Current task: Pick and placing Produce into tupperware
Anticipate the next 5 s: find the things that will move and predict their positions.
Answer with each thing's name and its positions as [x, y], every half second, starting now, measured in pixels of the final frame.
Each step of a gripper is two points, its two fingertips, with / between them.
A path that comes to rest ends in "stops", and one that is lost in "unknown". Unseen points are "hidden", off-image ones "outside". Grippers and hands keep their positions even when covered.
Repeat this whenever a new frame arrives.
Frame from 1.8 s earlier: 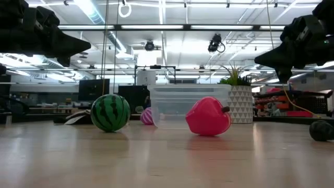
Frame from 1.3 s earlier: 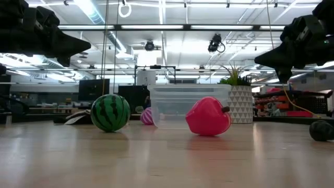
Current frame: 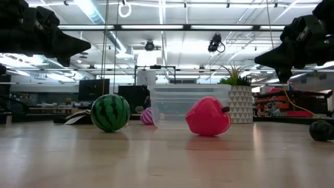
robot's left gripper: [91, 48]/[90, 47] [91, 48]/[90, 47] [91, 48]/[90, 47] [91, 48]/[90, 47] [91, 48]/[90, 46] [91, 47]/[90, 46] [90, 28]/[89, 28] [75, 11]/[75, 11] [85, 19]/[85, 18] outside [131, 2]/[132, 0]
robot's right gripper: [254, 62]/[254, 63] [254, 62]/[254, 63] [254, 62]/[254, 63] [254, 62]/[254, 63] [254, 62]/[254, 63] [254, 62]/[254, 63] [250, 55]/[250, 56] [260, 29]/[259, 30] [262, 13]/[262, 15] outside outside

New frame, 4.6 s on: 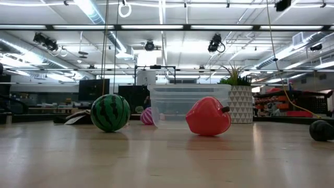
robot's left gripper: outside [133, 7]/[134, 5] [136, 37]/[137, 36] [113, 58]/[112, 58] [130, 65]/[128, 63] [119, 94]/[114, 90] [130, 97]/[123, 95] [125, 112]/[119, 112] [123, 120]/[119, 118] [127, 123]/[122, 123] [126, 123]/[123, 123]
robot's right gripper: outside outside outside outside outside outside [235, 7]/[235, 8] [231, 12]/[232, 13] stops

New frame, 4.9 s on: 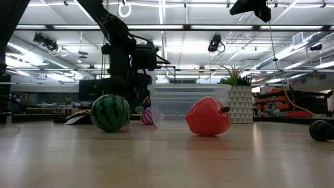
small red toy fruit: hidden hidden hidden [138, 79] [160, 63] [181, 48] [177, 60] [172, 71] [169, 85] [170, 108] [171, 119]
robot's left gripper: [126, 123]/[122, 123] [124, 123]/[122, 123] [120, 122]/[118, 122] [134, 91]/[132, 89] [173, 51]/[172, 48] [186, 54]/[186, 51] [188, 68]/[188, 66] [178, 84]/[180, 82] [168, 85]/[172, 84] stops
robot's right gripper: [230, 13]/[230, 14] [230, 13]/[230, 14] [230, 13]/[230, 14] [230, 13]/[230, 14] [230, 13]/[230, 15] [232, 11]/[232, 12] [237, 11]/[237, 12] [239, 8]/[239, 10] stops

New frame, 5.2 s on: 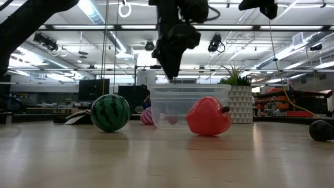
robot's left gripper: [170, 79]/[174, 77] [188, 22]/[193, 18] outside outside outside outside [142, 10]/[142, 10] [122, 17]/[122, 16] [116, 64]/[107, 60] [112, 91]/[95, 83] [121, 102]/[103, 95]
robot's right gripper: [239, 8]/[239, 10] [239, 9]/[239, 10] [239, 9]/[239, 10] [239, 9]/[239, 10] [239, 9]/[240, 11] [240, 11]/[240, 12] [239, 11]/[240, 12] [236, 15]/[236, 17] [235, 19]/[236, 20] [237, 16]/[238, 20] [238, 14]/[239, 22]

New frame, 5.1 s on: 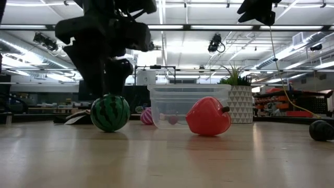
green striped toy watermelon: [110, 113] [110, 113] [110, 113] [110, 106] [118, 69] [163, 42] [171, 70] [172, 92] [173, 110] [171, 112] [168, 112]
robot's left gripper: [118, 105]/[100, 99] [117, 117]/[99, 115] [115, 122]/[100, 122] [113, 122]/[103, 122] [115, 74]/[109, 59] [162, 55]/[166, 46] [170, 81]/[172, 75] [170, 88]/[172, 83] [165, 89]/[166, 84] [153, 66]/[157, 62] [148, 65]/[161, 59]
robot's right gripper: [238, 14]/[239, 22] [238, 14]/[239, 22] [238, 13]/[239, 21] [238, 13]/[239, 21] [238, 14]/[239, 22] [241, 16]/[242, 24] [245, 18]/[246, 26] stops

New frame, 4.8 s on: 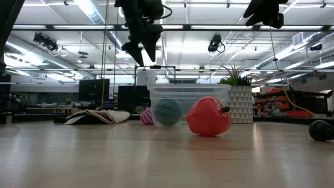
robot's left gripper: [143, 66]/[154, 61] [149, 68]/[163, 65] [157, 81]/[171, 76] [158, 62]/[168, 56] [155, 82]/[163, 79] [156, 96]/[164, 94] [158, 100]/[166, 98] [156, 109]/[165, 107] [154, 111]/[167, 109] [157, 115]/[168, 113] [156, 120]/[167, 118]
robot's right gripper: [244, 18]/[246, 26] [247, 23]/[251, 30] stops

